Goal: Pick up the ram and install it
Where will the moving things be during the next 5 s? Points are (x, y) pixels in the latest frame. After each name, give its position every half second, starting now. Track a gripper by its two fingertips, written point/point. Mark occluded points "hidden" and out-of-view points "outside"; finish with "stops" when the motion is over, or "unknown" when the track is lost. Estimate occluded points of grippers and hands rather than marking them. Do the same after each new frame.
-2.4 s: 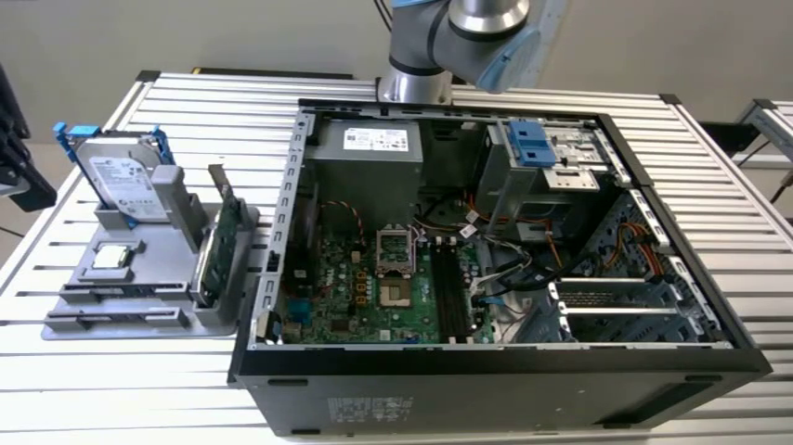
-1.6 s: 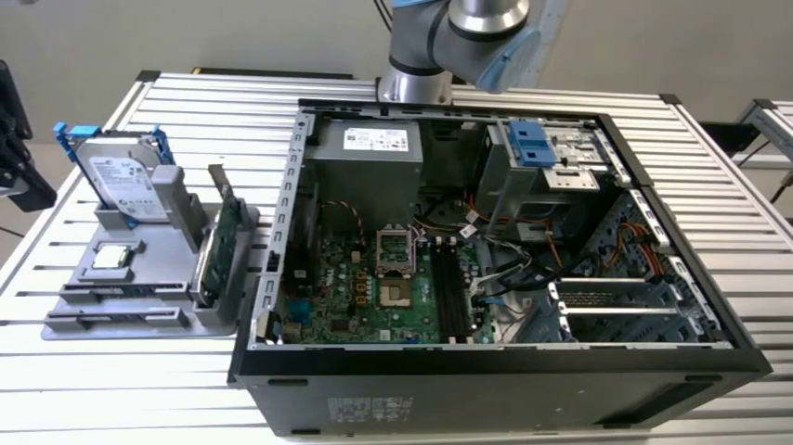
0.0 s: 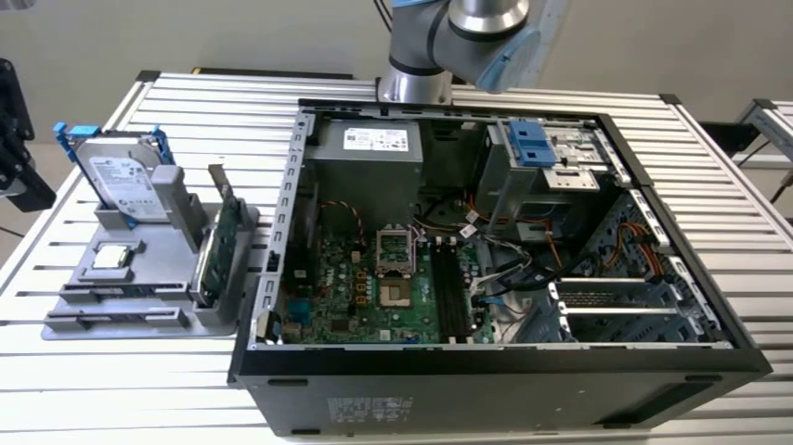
gripper: (41, 204)/(41, 204) (41, 204)/(41, 204) (41, 205)/(41, 205) (40, 205)/(40, 205) (40, 205)/(40, 205) (39, 206)/(39, 206) (37, 206)/(37, 206) (36, 206)/(36, 206) (35, 206)/(35, 206) (35, 206)/(35, 206) outside/(54, 158)

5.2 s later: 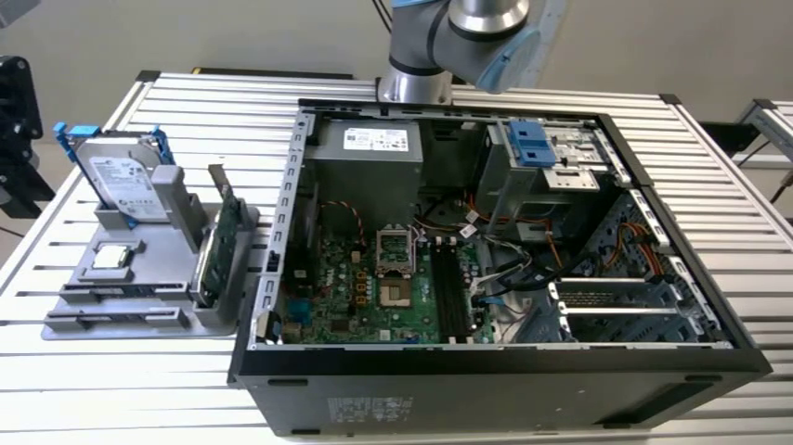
gripper: outside/(54, 158) outside/(54, 158) outside/(54, 158) outside/(53, 159) outside/(54, 162) outside/(55, 164) outside/(56, 167) outside/(57, 169) stops

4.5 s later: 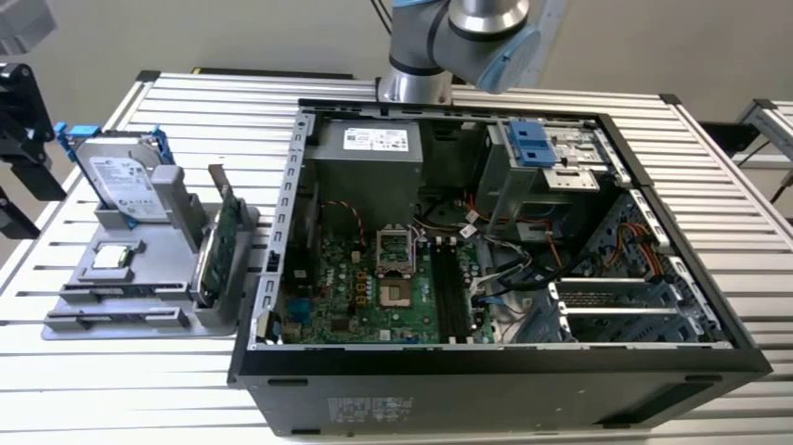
gripper: outside/(57, 170) (3, 252)/(59, 172) (7, 255)/(62, 176) (11, 256)/(65, 178) (15, 257)/(69, 179) (20, 257)/(72, 181) (23, 259)/(74, 183) (26, 261)/(76, 185) (30, 263)/(79, 187) (33, 265)/(81, 190) (36, 267)/(83, 192)

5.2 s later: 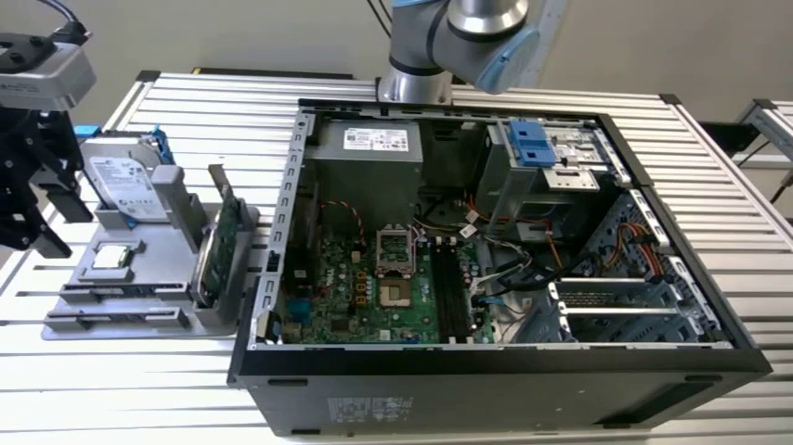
gripper: (37, 268)/(84, 194) (40, 271)/(86, 196) (42, 274)/(87, 200) (45, 277)/(90, 203) (49, 281)/(93, 207) (53, 283)/(96, 210) (58, 285)/(99, 213) (62, 286)/(103, 215) (67, 288)/(106, 217) stops

